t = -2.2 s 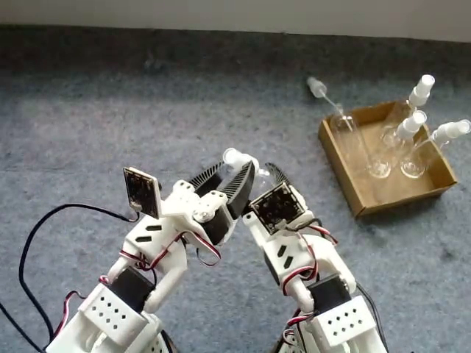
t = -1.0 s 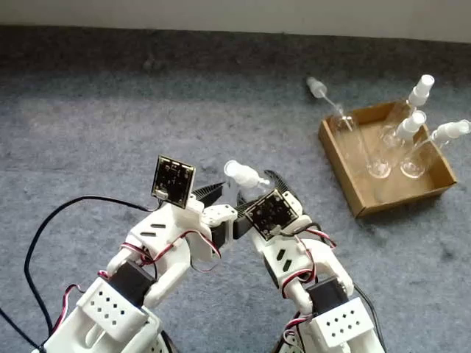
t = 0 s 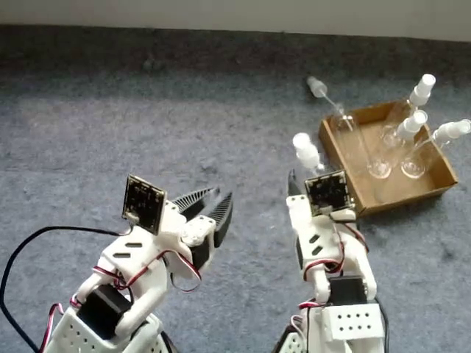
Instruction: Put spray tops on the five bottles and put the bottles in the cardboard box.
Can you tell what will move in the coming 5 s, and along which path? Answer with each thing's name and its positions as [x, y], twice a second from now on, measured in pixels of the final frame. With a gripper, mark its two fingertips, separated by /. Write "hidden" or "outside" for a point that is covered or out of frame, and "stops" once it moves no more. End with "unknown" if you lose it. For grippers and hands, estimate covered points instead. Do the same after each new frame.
clear bottle with white spray top: [314, 174] [369, 146] [396, 148] [404, 169] [409, 162] [407, 160] [402, 163] [398, 167] [399, 169] [396, 172] [387, 174]
left gripper: [216, 188]/[232, 192] [178, 197]/[191, 198] [164, 199]/[176, 199] [167, 198]/[179, 198] stops
right gripper: [292, 170]/[325, 165] [346, 142]/[385, 142] [375, 138]/[415, 144] [388, 152]/[425, 161] [395, 146]/[430, 157] [395, 143]/[428, 155] [390, 146]/[423, 158] [386, 152]/[419, 164] [387, 154]/[423, 166] [380, 156]/[421, 167] [370, 160]/[413, 168]

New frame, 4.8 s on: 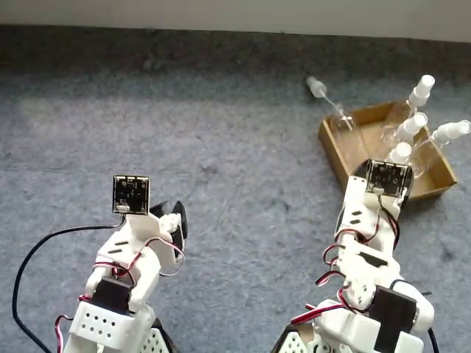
left gripper: [168, 201]/[179, 201] [168, 201]/[179, 201] [168, 201]/[179, 201] [164, 199]/[175, 199] [147, 192]/[158, 192] [130, 185]/[141, 185] [122, 192]/[133, 191] [133, 222]/[143, 222] [139, 240]/[148, 240] [141, 251]/[151, 252] [141, 251]/[151, 252]
right gripper: [369, 160]/[410, 166] [370, 160]/[416, 169] [371, 161]/[423, 173] [377, 159]/[431, 173] [390, 152]/[449, 165] [404, 144]/[467, 157] [376, 157]/[457, 161] [354, 174]/[427, 174] [347, 185]/[387, 186] [344, 196]/[352, 199] [334, 199]/[341, 199]

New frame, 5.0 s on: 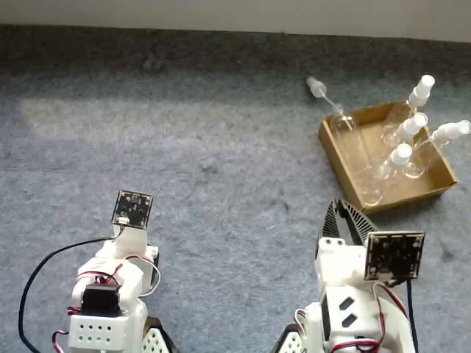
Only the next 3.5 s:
right gripper: [334, 199]/[341, 199] [312, 222]/[320, 223] [306, 233]/[314, 233] [304, 245]/[312, 245] stops

